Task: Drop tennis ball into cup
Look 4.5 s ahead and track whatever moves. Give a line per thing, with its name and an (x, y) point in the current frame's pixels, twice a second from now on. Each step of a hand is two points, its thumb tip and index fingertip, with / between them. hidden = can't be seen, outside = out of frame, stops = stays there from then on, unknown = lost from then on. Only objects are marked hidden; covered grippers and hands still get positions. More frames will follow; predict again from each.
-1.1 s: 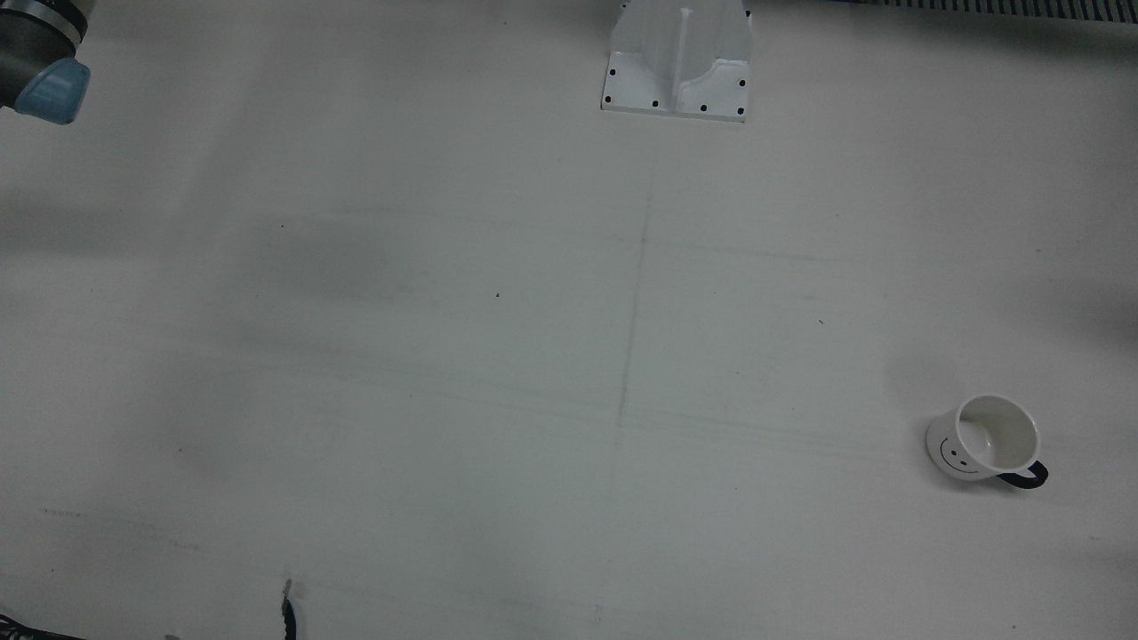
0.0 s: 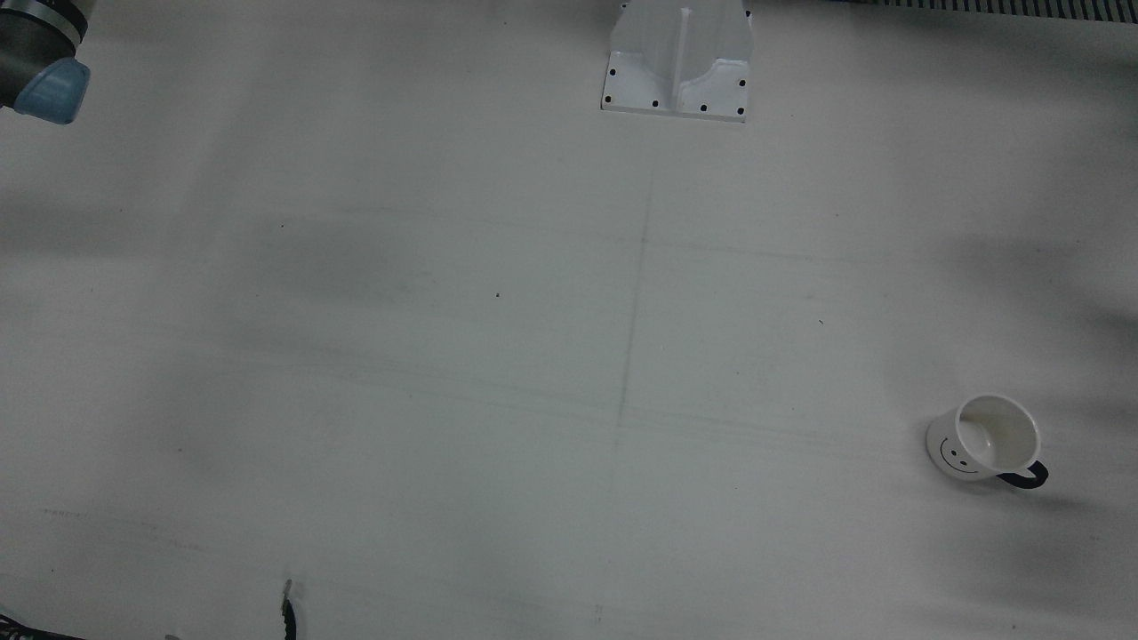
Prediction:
yellow-green tennis ball: hidden hidden (1086, 425) (1069, 424) (1046, 422) (1014, 429) (978, 438) stops
black and white robot hand: outside outside (1006, 380)/(1024, 423) (993, 379)/(1010, 422) (975, 377)/(990, 420) (976, 376)/(983, 435) (983, 374)/(980, 455) outside outside outside

